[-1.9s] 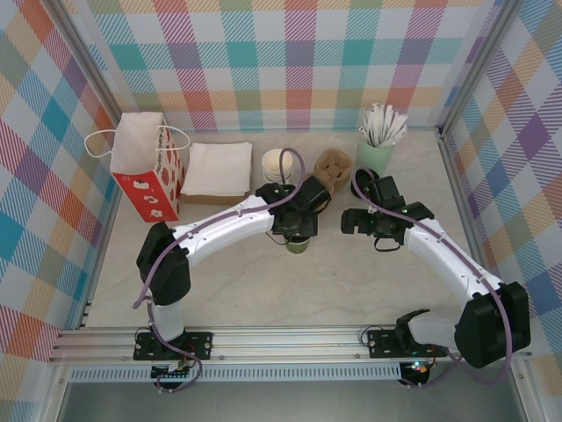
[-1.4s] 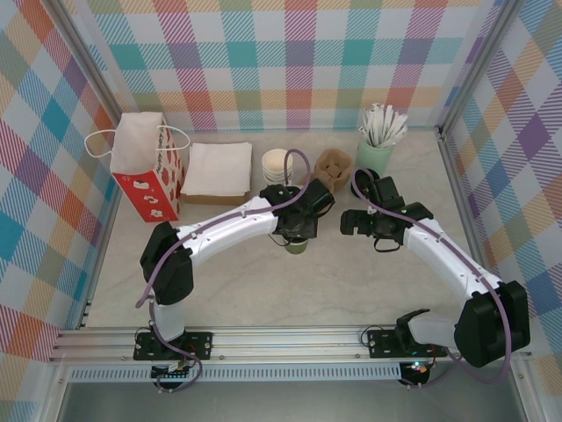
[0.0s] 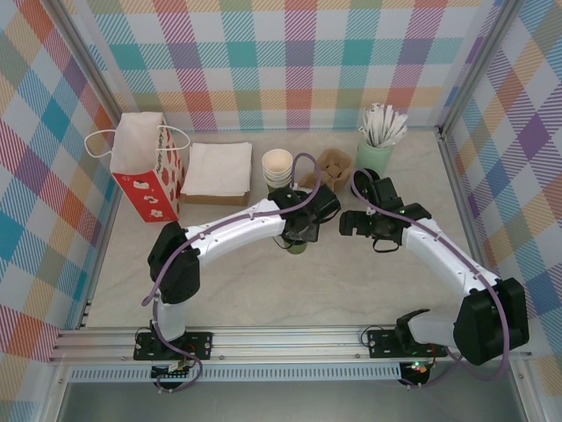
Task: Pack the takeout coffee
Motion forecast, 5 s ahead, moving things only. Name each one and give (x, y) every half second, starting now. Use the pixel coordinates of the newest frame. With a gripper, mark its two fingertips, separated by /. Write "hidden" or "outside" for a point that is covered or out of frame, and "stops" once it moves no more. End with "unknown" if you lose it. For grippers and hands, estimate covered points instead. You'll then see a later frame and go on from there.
robot's left gripper: (285, 227)/(307, 231) (284, 227)/(309, 231) (281, 227)/(311, 232) (279, 216)/(312, 217) (261, 227)/(288, 220) (252, 230)/(277, 219) (251, 229)/(276, 218) (251, 229)/(276, 218) (251, 229)/(276, 218) (257, 230)/(278, 219) (268, 233)/(286, 224)
robot's right gripper: (346, 226)/(377, 228) (345, 226)/(376, 229) (343, 227)/(374, 230) (333, 220)/(361, 223) (304, 222)/(324, 225) (298, 234)/(316, 239) (292, 239)/(311, 244) (290, 237)/(308, 242) (290, 236)/(309, 241) (296, 233)/(315, 236) (299, 226)/(314, 228)

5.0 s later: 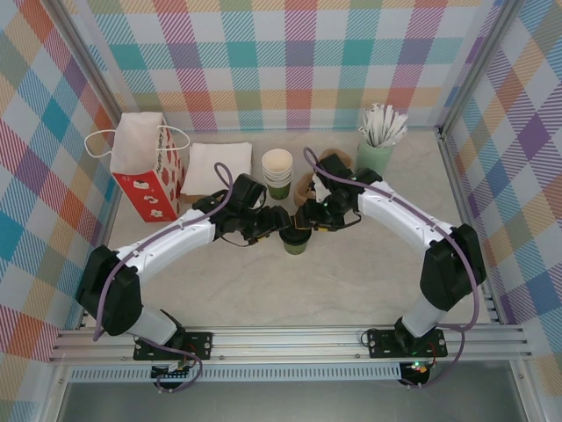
green paper cup: (295, 239) (295, 239) (295, 239) (295, 239) (295, 239) (295, 239) (295, 239) (295, 239) (295, 238) (287, 234) (280, 230)
black cup lid: (295, 230) (295, 230) (295, 230) (295, 230) (295, 230) (295, 230) (295, 230) (295, 230) (295, 230) (287, 226) (280, 222)
robot's left gripper: (268, 234)/(286, 224) (271, 237)/(288, 229) (272, 239)/(288, 230) (273, 238)/(288, 231) (274, 239)/(288, 232) (274, 239)/(287, 233) (271, 238)/(286, 231) (261, 230)/(283, 220) (254, 229)/(277, 218) (245, 234)/(267, 221) (250, 231)/(271, 217)
robot's right gripper: (299, 226)/(314, 228) (302, 227)/(314, 228) (304, 227)/(314, 228) (304, 227)/(312, 228) (305, 229)/(312, 229) (305, 231)/(312, 231) (303, 228)/(312, 228) (302, 227)/(322, 229) (290, 235)/(310, 241) (279, 221)/(297, 227) (284, 214)/(302, 219)

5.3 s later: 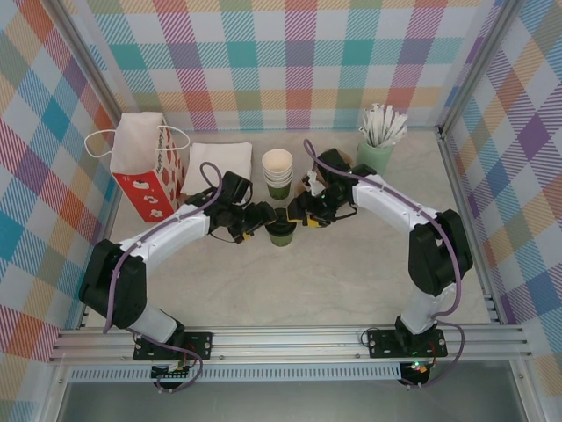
robot's left gripper: (253, 233)/(272, 220) (253, 231)/(271, 220) (254, 231)/(271, 220) (254, 224)/(274, 211) (238, 219)/(263, 204) (222, 225)/(250, 210) (213, 238)/(242, 224) (208, 245)/(236, 230) stops
robot's right gripper: (289, 220)/(303, 224) (291, 224)/(300, 227) (291, 225)/(300, 228) (291, 219)/(304, 222) (301, 210)/(324, 212) (317, 212)/(348, 211) (316, 217)/(346, 216) (285, 227)/(314, 217) (271, 230)/(298, 215) (269, 233)/(295, 217) (267, 235)/(293, 218)

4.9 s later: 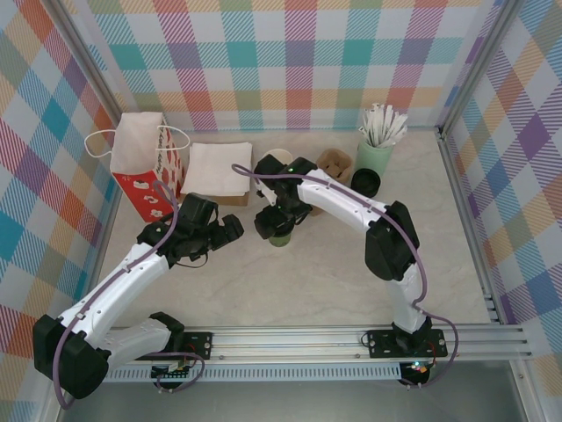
green paper cup: (280, 230) (279, 229) (284, 233) (336, 225) (379, 218) (387, 218) stops
black cup lid: (280, 222) (279, 222) (284, 225) (337, 216) (381, 209) (390, 209) stops
robot's left gripper: (207, 245)/(236, 230) (207, 245)/(236, 230) (207, 245)/(236, 230) (208, 245)/(236, 231) (209, 244)/(237, 229) (209, 244)/(238, 229) (209, 244)/(238, 229) (209, 242)/(238, 227) (208, 237)/(237, 223) (195, 194)/(226, 178) (138, 153)/(169, 133)
robot's right gripper: (267, 234)/(293, 218) (269, 237)/(290, 223) (274, 240)/(295, 226) (321, 230)/(346, 224) (370, 216)/(396, 217) (375, 215)/(402, 218) (373, 214)/(404, 218) (376, 209)/(408, 214) (370, 190)/(396, 198) (358, 186)/(377, 196) (357, 187)/(377, 196)

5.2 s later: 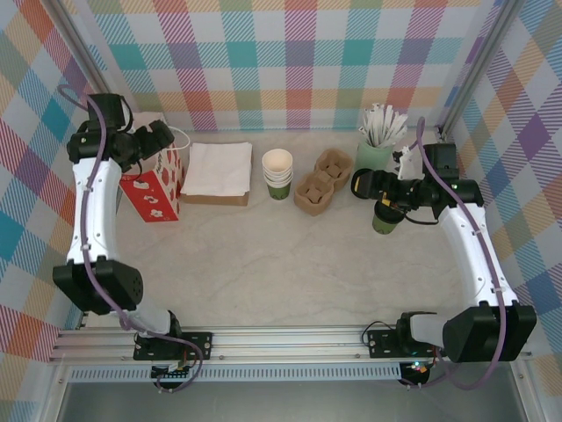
red and white paper bag: (148, 167) (148, 167) (146, 169) (142, 178) (161, 189) (198, 199) (234, 208) (256, 222) (264, 230) stops
robot's left gripper: (136, 156)/(165, 138) (153, 157)/(168, 147) (159, 152)/(159, 151) (145, 155)/(146, 155) (142, 168)/(143, 168) (184, 189)/(185, 189) (253, 204)/(254, 204) (274, 216)/(275, 216) (266, 217)/(287, 225) (215, 201)/(247, 207) (194, 208)/(228, 210)
robot's right gripper: (357, 187)/(377, 196) (356, 187)/(375, 196) (355, 188)/(374, 197) (357, 189)/(377, 199) (357, 192)/(378, 203) (356, 198)/(377, 209) (356, 198)/(377, 209) (357, 199)/(377, 209) (339, 190)/(363, 191) (323, 176)/(343, 169) (317, 181)/(334, 171)

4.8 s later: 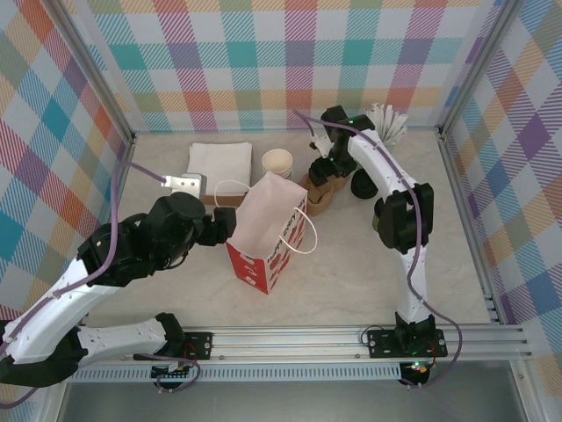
brown pulp cup carrier: (323, 179) (323, 179) (323, 179) (324, 179) (326, 175) (330, 166) (334, 157) (313, 163) (286, 174) (270, 186) (270, 193)
robot's left gripper: (196, 208)/(229, 211) (194, 208)/(229, 210) (196, 207)/(231, 209) (196, 207)/(231, 209) (196, 207)/(231, 209) (197, 209)/(233, 211) (199, 216)/(233, 215) (203, 227)/(237, 221) (216, 243)/(243, 235) (221, 247)/(246, 240) (220, 250)/(244, 243)
robot's right gripper: (318, 183)/(336, 174) (317, 181)/(332, 173) (320, 182)/(330, 176) (321, 182)/(330, 176) (322, 180)/(331, 174) (326, 172)/(335, 167) (333, 156)/(342, 151) (330, 147)/(340, 143) (287, 171)/(294, 170) (267, 190)/(273, 190) (268, 199)/(274, 199)

